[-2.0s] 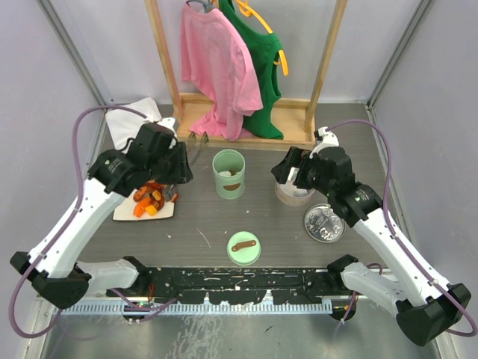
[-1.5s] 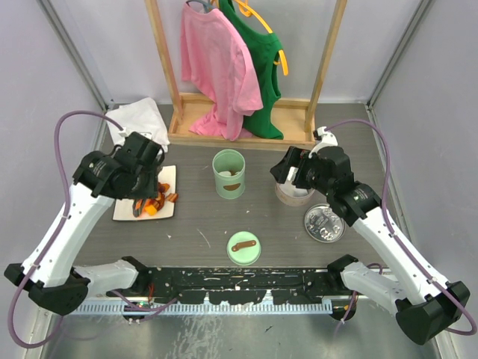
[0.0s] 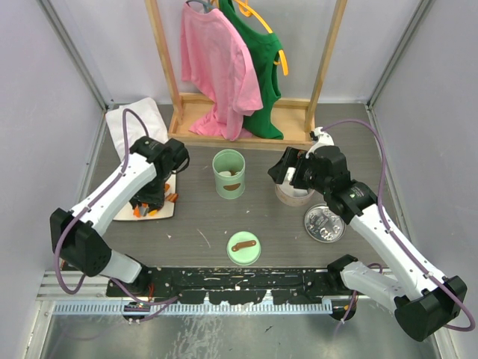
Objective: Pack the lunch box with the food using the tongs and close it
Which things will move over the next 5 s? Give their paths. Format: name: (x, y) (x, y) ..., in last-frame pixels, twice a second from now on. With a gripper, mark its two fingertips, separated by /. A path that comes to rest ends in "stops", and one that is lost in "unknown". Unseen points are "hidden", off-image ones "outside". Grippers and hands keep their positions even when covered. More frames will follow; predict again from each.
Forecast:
metal tongs: (149, 199) (148, 199) (143, 198) (138, 196) (139, 197) (138, 196) (138, 193) (142, 180) (157, 173) (182, 172) (199, 173)
orange shrimp: hidden hidden hidden hidden hidden hidden (141, 191) (148, 168) (171, 154) (203, 152) (222, 157)
robot's left gripper: (134, 208)/(146, 210) (133, 210)/(145, 213) (130, 209)/(141, 210) (128, 208)/(140, 207) (131, 210)/(139, 209) (130, 205)/(138, 204) (130, 201)/(137, 200) (139, 190)/(145, 188) (158, 185)/(165, 182) (182, 183)/(188, 182) (198, 187)/(204, 186)

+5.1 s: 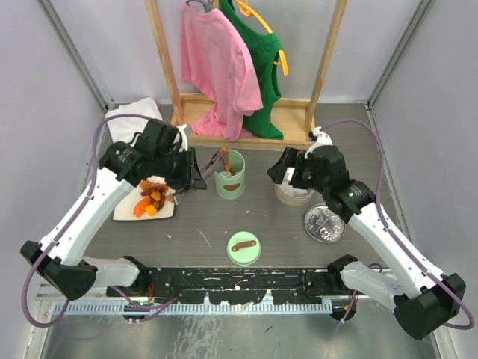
metal tongs: (202, 174) (205, 173) (202, 172) (155, 192) (145, 206) (137, 206) (139, 206) (140, 208) (137, 211) (139, 220) (140, 222)
orange shrimp: (226, 159) (229, 162) (229, 173) stops
robot's left gripper: (199, 188)/(205, 187) (203, 187)/(210, 187) (196, 185)/(206, 183) (148, 203)/(161, 200) (139, 213)/(152, 211) (131, 219)/(145, 216) (132, 218)/(145, 218) (133, 220)/(146, 219) (127, 221)/(138, 221) (133, 228)/(147, 227) (135, 229)/(144, 229)
robot's right gripper: (269, 171)/(292, 175) (269, 171)/(293, 175) (269, 171)/(293, 175) (269, 172)/(293, 175) (270, 172)/(294, 175) (273, 173)/(298, 173) (276, 174)/(302, 173) stops

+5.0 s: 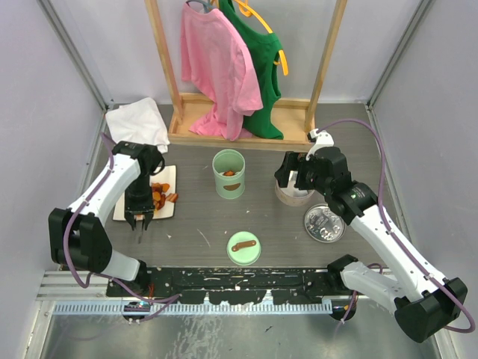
metal tongs: (140, 222) (140, 222) (140, 223) (138, 223) (137, 223) (137, 227) (132, 222) (130, 217) (131, 214) (132, 213) (129, 210)
robot's left gripper: (134, 229)/(144, 229) (133, 230)/(146, 229) (135, 232)/(148, 230) (131, 230)/(141, 229) (132, 231)/(145, 229) (132, 238)/(145, 234) (134, 229)/(143, 220) (136, 222)/(144, 212) stops

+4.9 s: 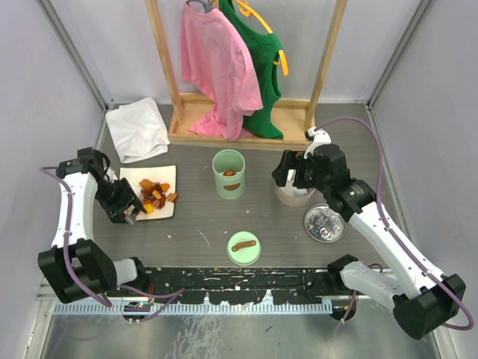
metal tongs: (129, 210) (130, 212) (129, 210) (129, 210) (127, 206) (124, 198) (128, 186) (149, 173) (182, 161) (214, 159) (215, 161)
orange salmon sushi: (132, 209) (130, 210) (129, 210) (129, 210) (129, 207) (129, 199) (136, 184) (160, 169) (197, 155) (230, 155) (230, 157)
robot's left gripper: (134, 222)/(145, 212) (127, 224)/(138, 218) (124, 226)/(138, 217) (127, 226)/(138, 220) (125, 217)/(135, 211) (123, 211)/(131, 204) (124, 195)/(132, 188) (143, 187)/(149, 179) (179, 174)/(185, 167) (213, 172)/(220, 166) (212, 174)/(220, 169)

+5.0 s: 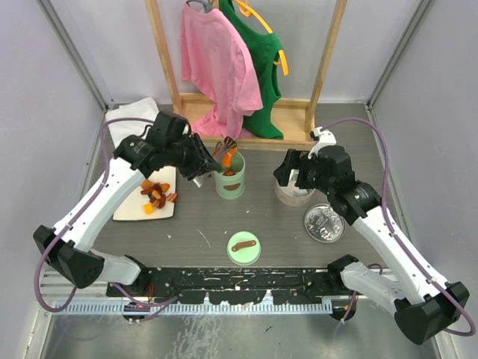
metal tongs: (214, 161) (212, 162) (211, 160) (169, 171) (153, 200) (151, 199) (150, 198) (148, 196) (144, 195) (137, 190) (139, 191)
orange salmon sushi: (229, 157) (229, 159) (233, 170) stops
dark red octopus piece: (152, 190) (152, 190) (152, 190) hidden hidden hidden hidden hidden hidden (137, 193) (137, 193)
robot's left gripper: (212, 174)/(220, 169) (210, 177)/(219, 171) (207, 175)/(217, 169) (167, 184)/(179, 178) (147, 215)/(160, 209) (148, 206)/(160, 201) (149, 202)/(159, 199) (148, 204)/(156, 202) (142, 204)/(149, 202) (134, 195)/(140, 193) (133, 203)/(145, 198)
robot's right gripper: (275, 172)/(301, 172) (276, 172)/(301, 172) (276, 172)/(301, 172) (282, 172)/(308, 174) (283, 176)/(309, 179) stops

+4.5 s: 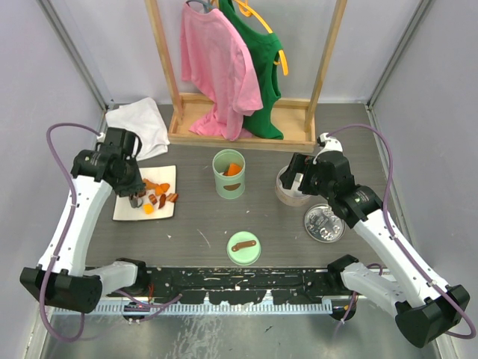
metal tongs: (137, 189) (139, 191) (141, 192) (144, 193) (144, 190) (141, 190) (142, 191) (143, 191) (141, 179) (158, 165) (216, 167)
golden fried chicken piece: (150, 185) (149, 185) (148, 185) (147, 185) (148, 185) (148, 185) (148, 186) (148, 185) (148, 172) (168, 151) (228, 155)
robot's left gripper: (134, 193)/(140, 191) (135, 203)/(147, 197) (140, 201)/(150, 195) (141, 203)/(152, 197) (140, 202)/(151, 196) (137, 201)/(148, 195) (141, 200)/(149, 195) (143, 204)/(151, 200) (136, 187)/(144, 183) (159, 168)/(166, 164) (219, 176)/(227, 175)
robot's right gripper: (282, 177)/(308, 181) (282, 177)/(308, 180) (282, 177)/(308, 180) (282, 177)/(308, 180) (282, 176)/(308, 180) (281, 176)/(307, 180) (281, 176)/(307, 180) (281, 177)/(306, 180) (280, 177)/(306, 180) (286, 173)/(312, 178) (308, 167)/(334, 177)

